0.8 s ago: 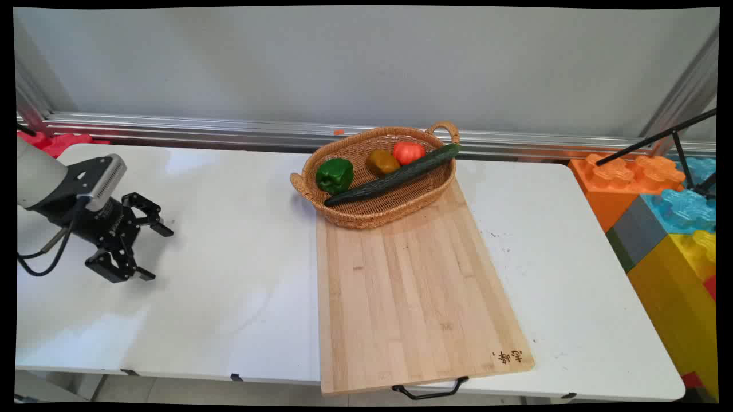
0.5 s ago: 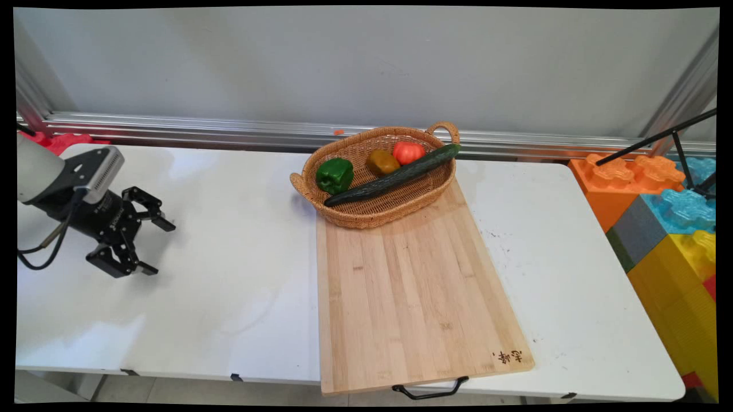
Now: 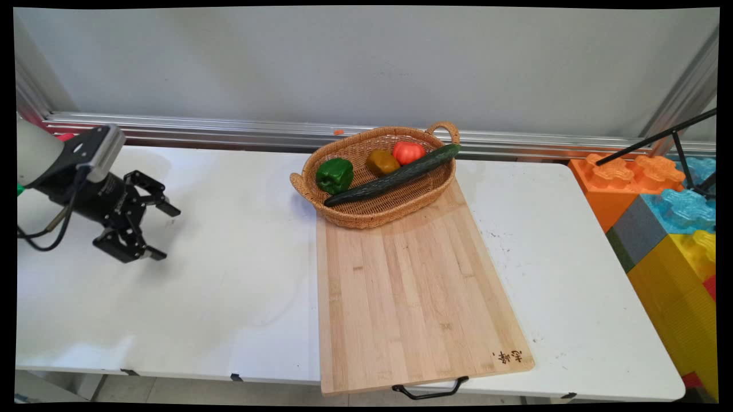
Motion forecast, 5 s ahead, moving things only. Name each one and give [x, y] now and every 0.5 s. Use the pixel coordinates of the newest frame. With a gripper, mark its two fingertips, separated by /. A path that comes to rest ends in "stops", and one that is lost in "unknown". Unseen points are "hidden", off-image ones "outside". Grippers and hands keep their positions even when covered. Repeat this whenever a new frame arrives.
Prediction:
long green cucumber: [393, 180] [393, 180] [393, 180] [393, 180] [393, 180] [393, 180] [393, 180] [393, 178] [404, 163] [424, 160] [444, 205]
black two-finger gripper: [179, 213]/[165, 256] [212, 179]/[211, 219] [246, 145]/[257, 181] [286, 149]/[297, 178] [326, 152]/[338, 176] [362, 159]/[374, 178] [372, 176]/[383, 196] [372, 182]/[380, 199] [379, 170]/[386, 183] [393, 168]/[400, 183] [405, 208]/[410, 225]

